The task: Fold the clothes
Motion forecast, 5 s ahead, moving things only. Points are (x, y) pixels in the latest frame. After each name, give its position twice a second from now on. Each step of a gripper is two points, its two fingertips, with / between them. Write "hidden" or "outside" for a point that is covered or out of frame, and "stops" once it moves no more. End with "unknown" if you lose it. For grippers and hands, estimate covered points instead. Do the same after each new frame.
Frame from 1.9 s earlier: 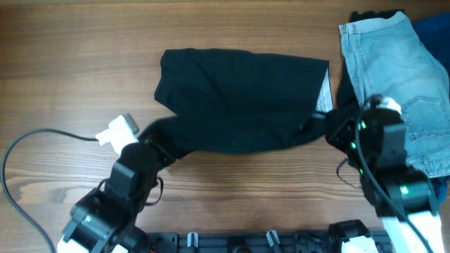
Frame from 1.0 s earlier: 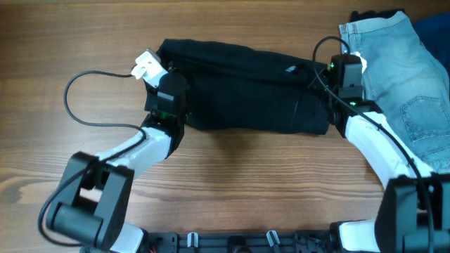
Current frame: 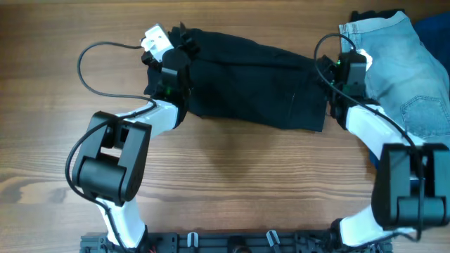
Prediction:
black shorts: (240, 82) (241, 82) (244, 81) (245, 80) (245, 80) (245, 82) (247, 84) (240, 83) (216, 79) (211, 78) (205, 77)
robot's left gripper: (152, 39)/(182, 24) (155, 68)/(190, 64) (158, 59)/(189, 56) (169, 66)/(183, 66) (165, 74)/(165, 74) (167, 73)/(167, 73) (171, 74)/(171, 74) (177, 75)/(177, 75) (177, 75)/(177, 75) (177, 75)/(181, 75) (153, 79)/(182, 74)
robot's right gripper: (318, 62)/(342, 81) (315, 86)/(343, 97) (313, 96)/(338, 105) (313, 100)/(332, 109) (310, 95)/(330, 105) (308, 91)/(313, 94) (321, 110)/(322, 110) (294, 76)/(295, 77) (225, 55)/(225, 55) (204, 48)/(205, 49) (204, 47)/(204, 47)

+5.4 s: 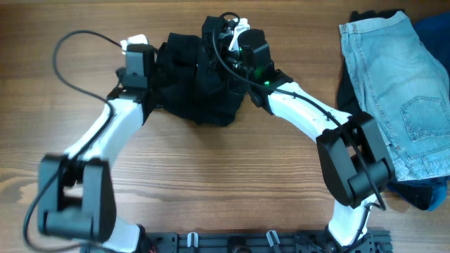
black shorts: (201, 76) (199, 75) (197, 74) (196, 76) (194, 78) (192, 78) (184, 75) (165, 69) (145, 62) (131, 60) (131, 60)
robot's left gripper: (130, 67)/(163, 60) (94, 65)/(129, 48) (125, 70)/(159, 60) (145, 93)/(172, 89) (147, 102)/(153, 100) (138, 79)/(160, 71) (210, 91)/(231, 98) (188, 111)/(213, 122) (109, 108)/(140, 99) (88, 110)/(121, 104) (143, 65)/(172, 62)
robot's right gripper: (203, 47)/(204, 48) (166, 58)/(189, 53) (228, 64)/(252, 69) (235, 77)/(262, 79) (236, 76)/(263, 79) (273, 59)/(299, 66) (281, 64)/(307, 71) stops

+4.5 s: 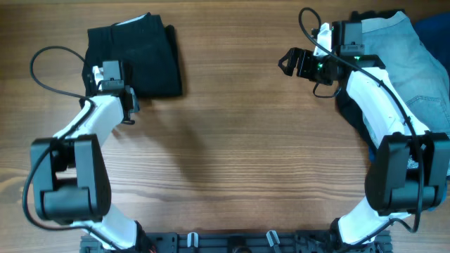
black shorts: (131, 60) (131, 60) (118, 55) (106, 51) (109, 51) (115, 52) (118, 53) (111, 54) (99, 56) stops
robot's left gripper: (88, 110)/(121, 104) (143, 65)/(172, 62) (152, 78)/(182, 74) (112, 77)/(141, 68) (138, 74)/(166, 70) (143, 71)/(172, 68) (89, 52)/(122, 46) (103, 63)/(134, 62) (81, 69)/(112, 66) (50, 41)/(88, 38) (79, 74)/(126, 73)
robot's right gripper: (281, 63)/(307, 70) (281, 63)/(307, 70) (281, 64)/(307, 71) (280, 64)/(307, 70) (280, 64)/(307, 70) (280, 64)/(307, 70) (280, 66)/(308, 72) (280, 66)/(308, 72) (280, 65)/(308, 71) (288, 36)/(316, 38) (331, 40)/(376, 33)

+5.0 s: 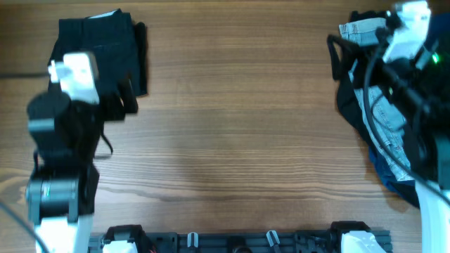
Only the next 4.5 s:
robot's left gripper: (79, 74)/(126, 73) (87, 113)/(133, 112) (101, 117)/(145, 120) (121, 129)/(159, 135) stops
robot's right gripper: (331, 40)/(376, 33) (324, 57)/(366, 52) (306, 59)/(341, 59) (298, 68)/(330, 70) (298, 68)/(330, 70) (298, 68)/(330, 70) (316, 46)/(359, 37) (307, 122)/(347, 109) (301, 139)/(338, 125) (298, 140)/(333, 127)

